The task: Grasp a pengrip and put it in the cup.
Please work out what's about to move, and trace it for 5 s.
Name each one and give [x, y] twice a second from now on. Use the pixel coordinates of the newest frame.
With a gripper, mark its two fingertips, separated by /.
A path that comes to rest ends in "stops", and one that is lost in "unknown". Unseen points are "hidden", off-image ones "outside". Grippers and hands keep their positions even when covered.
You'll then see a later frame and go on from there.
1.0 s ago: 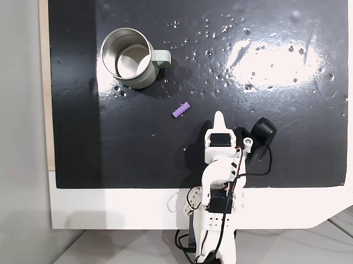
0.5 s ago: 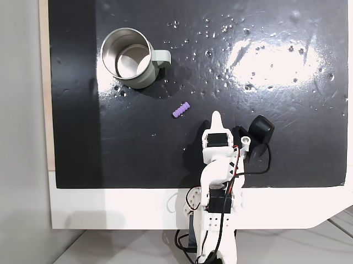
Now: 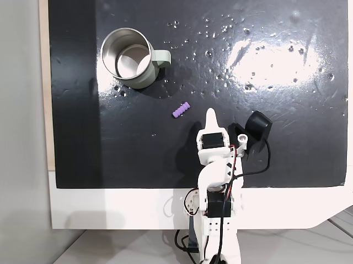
gripper: [215, 110]/[215, 110] [198, 113]/[198, 113] [186, 109]/[183, 101] [187, 120]/[180, 104] [189, 118]/[182, 103] [188, 115]/[184, 107] [184, 112]/[184, 112] [170, 102]/[170, 102] [155, 77]/[155, 77] [143, 52]/[143, 52] [121, 51]/[121, 51]

